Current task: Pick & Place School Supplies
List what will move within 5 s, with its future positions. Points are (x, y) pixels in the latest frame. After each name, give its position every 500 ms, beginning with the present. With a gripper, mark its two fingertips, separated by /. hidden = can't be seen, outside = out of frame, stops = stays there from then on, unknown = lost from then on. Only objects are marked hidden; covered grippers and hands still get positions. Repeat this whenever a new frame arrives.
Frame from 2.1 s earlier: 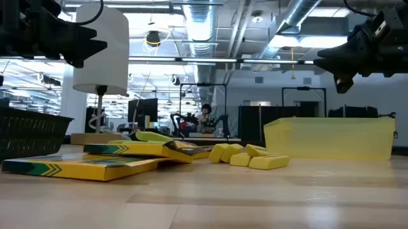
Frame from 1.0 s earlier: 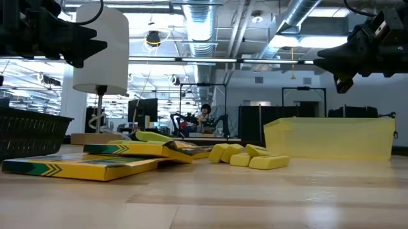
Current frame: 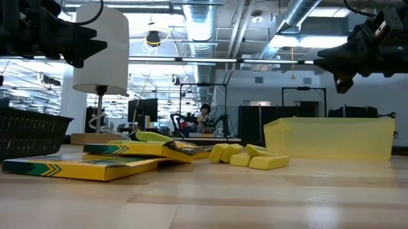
robot's left gripper: (107, 45)/(97, 35) (107, 45)/(97, 35) (107, 45)/(97, 35) (107, 45)/(97, 35) (107, 37)/(97, 24) (108, 35)/(98, 22) (113, 48)/(108, 38) (116, 69)/(115, 68) (120, 73)/(120, 73) (126, 49)/(126, 49) (125, 50)/(125, 50)
robot's right gripper: (317, 56)/(313, 62) (317, 56)/(313, 62) (317, 56)/(313, 62) (317, 44)/(314, 49) (321, 28)/(317, 34) (320, 28)/(317, 33) (324, 20)/(320, 25) (309, 48)/(307, 53) (278, 56)/(278, 59) (221, 64)/(222, 63) (208, 117)/(206, 112)

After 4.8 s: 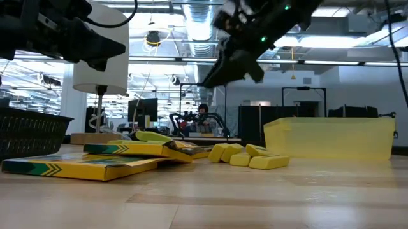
yellow Crayola crayon box: (191, 151) (191, 151) (191, 151) (191, 151) (189, 151) (188, 147) (197, 117) (247, 78) (300, 107) (307, 125) hidden
robot's right gripper: (204, 89)/(204, 86) (221, 140)/(218, 135) (229, 144)/(222, 136) (222, 151)/(215, 142) (210, 158)/(205, 149) (208, 152)/(207, 152) (213, 96)/(213, 96) (264, 64)/(264, 64) (309, 90)/(309, 90) (312, 101)/(311, 99) (301, 99)/(298, 91)

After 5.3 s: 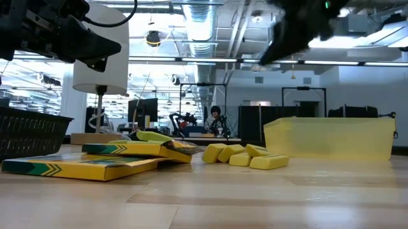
yellow Crayola crayon box: (138, 151) (138, 151) (138, 151) (138, 151) (137, 151) (143, 153) (146, 133) (117, 83) (93, 38) (89, 28) (92, 35)
yellow Crayola crayon box: (83, 167) (83, 167) (83, 167) (83, 167) (80, 167) (75, 166) stops
robot's left gripper: (120, 47)/(120, 47) (121, 47)/(121, 47) (121, 47)/(121, 47) (121, 48)/(121, 47) (121, 47)/(120, 47) (120, 47)/(120, 47) (120, 47)/(120, 47) (120, 47)/(120, 47) (122, 48)/(122, 48) (119, 28)/(119, 28) (121, 30)/(118, 27)
robot's right gripper: (260, 61)/(256, 61) (233, 73)/(225, 76) (208, 126)/(197, 122) (195, 136)/(185, 130) (191, 154)/(181, 146) (171, 155)/(169, 153) (162, 128)/(162, 128) (134, 52)/(134, 52) (115, 7)/(115, 7) (112, 1)/(112, 1) (115, 8)/(115, 8)

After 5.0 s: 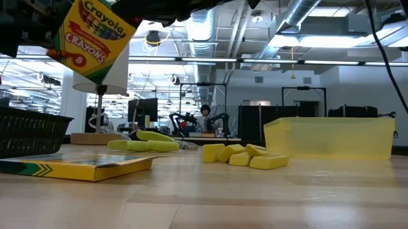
yellow Crayola crayon box: (92, 35) (108, 54) (124, 48) (125, 33) (126, 30) (128, 43) (104, 67) (83, 54) (113, 41) (167, 48) (249, 24)
black plastic basket: (25, 133) (25, 133) (25, 133) (25, 133) (25, 133) (25, 133) (22, 133) (13, 134) (8, 134) stops
robot's left gripper: (121, 30)/(118, 27) (128, 36)/(109, 19) (125, 38)/(107, 23) (127, 41)/(116, 31) (124, 38)/(123, 37) (127, 47)/(126, 46) (104, 67)/(102, 65) (57, 73)/(54, 70) (107, 58)/(106, 56) (166, 54)/(165, 53) (247, 29)/(246, 28)
robot's right gripper: (115, 8)/(115, 8) (126, 33)/(126, 33) (137, 25)/(137, 25) (138, 4)/(138, 4) outside outside (167, 25)/(169, 28) (172, 28)/(173, 30) (198, 9)/(198, 12) outside (273, 9)/(272, 12)

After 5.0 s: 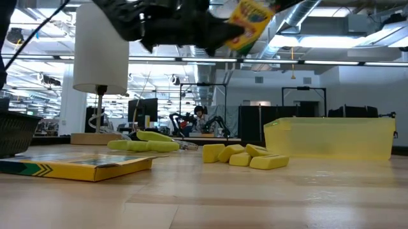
yellow Crayola crayon box: (249, 24) (256, 22) (253, 26) (257, 13) (258, 10) (265, 21) (300, 59) (304, 96) (295, 123) hidden hidden
robot's left gripper: (247, 29)/(246, 28) (252, 25)/(252, 24) (248, 34)/(248, 33) (256, 13)/(256, 12) (256, 11)/(256, 10) (256, 16)/(256, 12) (252, 30)/(252, 25) (253, 29)/(253, 23) (253, 29)/(253, 24) (252, 33)/(252, 28) (227, 67)/(225, 61)
robot's right gripper: (273, 9)/(272, 12) outside/(279, 4) outside (273, 0)/(271, 6) (270, 2)/(270, 3) (273, 12)/(273, 12) (311, 50)/(311, 50) (317, 89)/(317, 89) (312, 88)/(313, 87) (312, 87)/(313, 86) (299, 73)/(298, 75)

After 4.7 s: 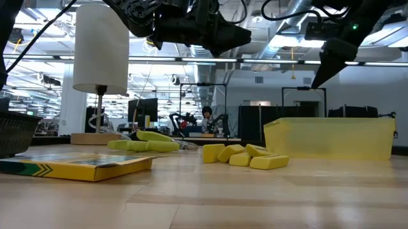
robot's left gripper: (251, 38)/(251, 33) (201, 89)/(199, 86) (141, 121)/(135, 116) (133, 125)/(124, 119) (110, 124)/(95, 112) (97, 133)/(79, 126) (87, 145)/(67, 139) (90, 143)/(72, 137) (95, 140)/(78, 134) (97, 139)/(80, 132) (98, 138)/(81, 131)
robot's right gripper: (312, 87)/(313, 86) (292, 64)/(290, 68) (277, 59)/(275, 63) (269, 37)/(264, 52) (235, 38)/(231, 66) (172, 90)/(177, 106) (177, 170)/(176, 149) (166, 162)/(165, 138) (158, 153)/(157, 130) (157, 153)/(157, 130) (131, 188)/(135, 159)

